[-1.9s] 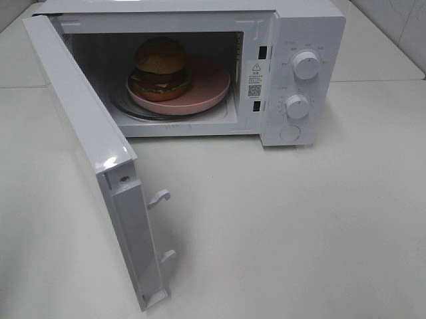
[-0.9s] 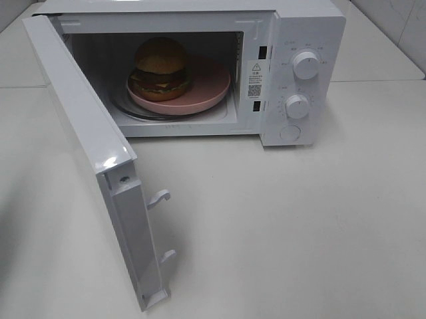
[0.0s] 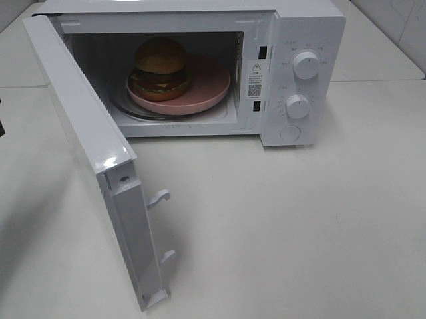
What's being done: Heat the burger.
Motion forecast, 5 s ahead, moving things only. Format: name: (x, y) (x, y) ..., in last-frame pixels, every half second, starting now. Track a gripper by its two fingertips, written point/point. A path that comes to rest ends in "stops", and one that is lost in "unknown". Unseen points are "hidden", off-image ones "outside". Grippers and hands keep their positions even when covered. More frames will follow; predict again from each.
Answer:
white microwave door: (92, 150) (93, 150) (116, 135) (154, 102) (160, 86) stops
left gripper: outside outside (53, 70)/(56, 76) (79, 75)/(83, 81) (102, 76)/(106, 81) (127, 67)/(131, 72) (152, 58)/(156, 62) (181, 56)/(186, 60) (210, 49)/(215, 53) (231, 59)/(236, 63) (266, 95)/(275, 100)

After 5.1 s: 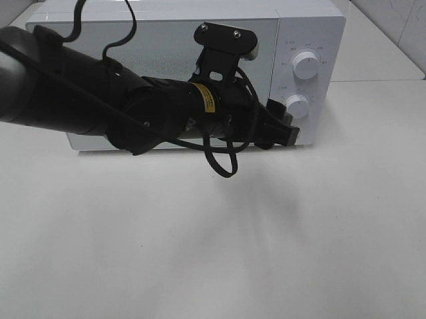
left gripper: (274, 104)/(284, 109) (209, 118)/(216, 126) (144, 133)/(149, 142) outside outside outside outside outside outside outside outside

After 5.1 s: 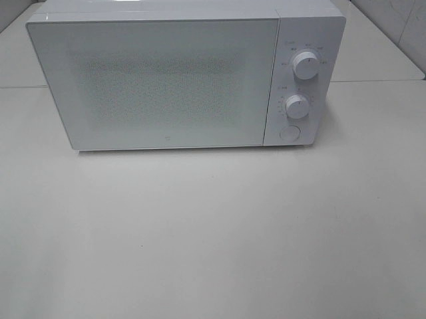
right gripper: outside outside outside outside (393, 69)/(415, 71) (357, 80)/(391, 89) (319, 110)/(365, 118) (298, 114)/(340, 118) (280, 108)/(320, 111) (270, 106)/(312, 106) (277, 106)/(311, 106)

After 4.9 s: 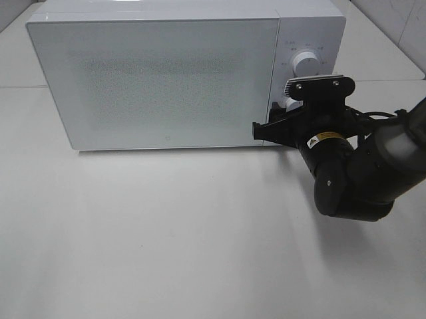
right gripper: (276, 106)/(311, 106) (282, 106)/(310, 107) (286, 104)/(307, 110) (289, 100)/(303, 113) (292, 97)/(298, 116) (294, 96)/(296, 118) (293, 96)/(296, 118) (291, 99)/(294, 129) (287, 104)/(292, 143) (287, 94)/(294, 136) (291, 63)/(302, 100)

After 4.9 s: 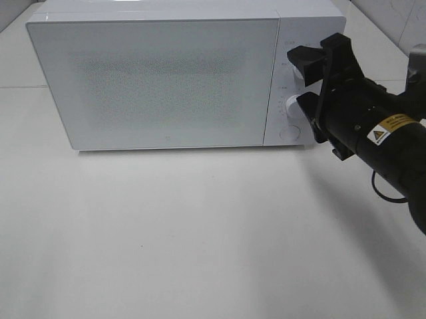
right gripper: (291, 54)/(300, 100) (292, 99)/(310, 100) (309, 144)/(330, 110) (366, 172)/(382, 144) (417, 175)/(425, 171) outside outside outside outside outside outside

